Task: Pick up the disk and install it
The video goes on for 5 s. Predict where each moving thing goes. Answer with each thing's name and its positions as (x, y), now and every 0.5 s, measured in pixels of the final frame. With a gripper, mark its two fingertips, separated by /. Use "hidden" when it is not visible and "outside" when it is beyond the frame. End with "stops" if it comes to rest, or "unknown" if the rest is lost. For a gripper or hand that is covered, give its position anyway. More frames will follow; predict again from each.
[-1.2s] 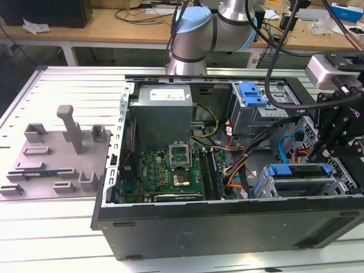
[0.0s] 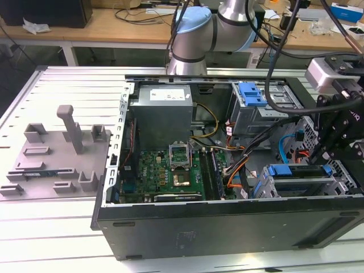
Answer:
gripper: (317, 158)/(319, 161) (317, 158)/(319, 162) (316, 159)/(318, 163) (316, 160)/(318, 163) (315, 161)/(317, 164) (315, 162)/(316, 165) (314, 162)/(316, 165) (313, 161)/(316, 167) (311, 155)/(320, 172) (313, 147)/(325, 168) (316, 141)/(328, 162)

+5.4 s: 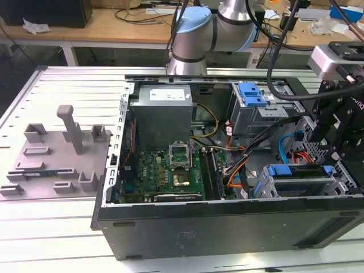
gripper: (316, 141)/(328, 162) (316, 141)/(328, 162) (317, 140)/(329, 161) (321, 135)/(335, 154) (317, 127)/(332, 142) (312, 130)/(325, 143) (308, 130)/(317, 139) (305, 126)/(313, 135) (301, 128)/(309, 136) (299, 130)/(307, 137) (298, 130)/(306, 137)

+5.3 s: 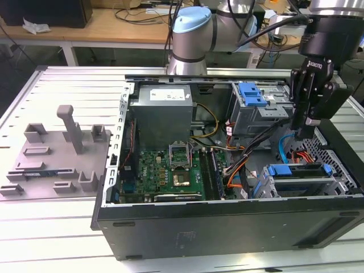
gripper: (297, 129)/(305, 136) (298, 131)/(302, 134) (299, 133)/(301, 134) (300, 135)/(301, 136) (302, 139)/(304, 141) (302, 142)/(304, 144) (301, 142)/(302, 144) (301, 143)/(302, 146) (304, 149)/(305, 151) stops

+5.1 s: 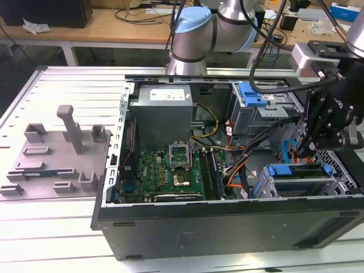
gripper: (305, 150)/(306, 153) (306, 151)/(307, 154) (306, 153)/(307, 156) (307, 155)/(308, 158) (307, 155)/(308, 158) (307, 156)/(309, 159) (307, 156)/(309, 159) (307, 157)/(308, 160) (307, 158)/(308, 161) stops

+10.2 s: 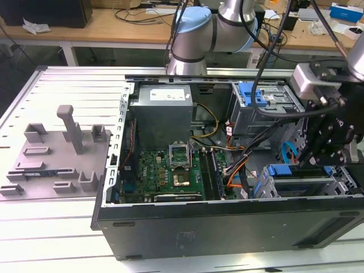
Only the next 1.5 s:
gripper: (305, 160)/(307, 166) (311, 150)/(314, 157) (322, 140)/(323, 141) (323, 138)/(323, 138)

